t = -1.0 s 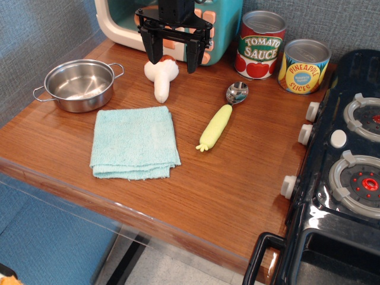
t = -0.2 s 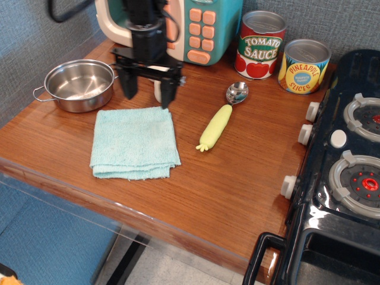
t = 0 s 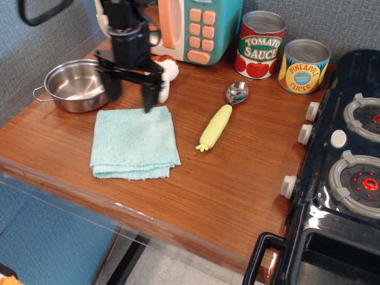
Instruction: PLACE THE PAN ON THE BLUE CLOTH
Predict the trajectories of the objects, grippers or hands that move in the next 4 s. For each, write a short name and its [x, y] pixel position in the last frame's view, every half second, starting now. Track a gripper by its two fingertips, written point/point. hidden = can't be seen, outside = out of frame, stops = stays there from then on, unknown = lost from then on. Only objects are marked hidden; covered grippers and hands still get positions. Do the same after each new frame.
silver pan: [80, 85] [80, 85] [80, 85] [82, 80] [85, 74] [109, 94] [138, 122] [142, 128] [142, 129]
black gripper: [114, 101]/[148, 112] [95, 77]/[128, 90] [91, 93]/[122, 106] [101, 91]/[119, 99] [110, 88]/[116, 92] [135, 110]/[142, 114] [162, 140]/[169, 144] [152, 138]/[179, 148] [152, 125]/[194, 141]

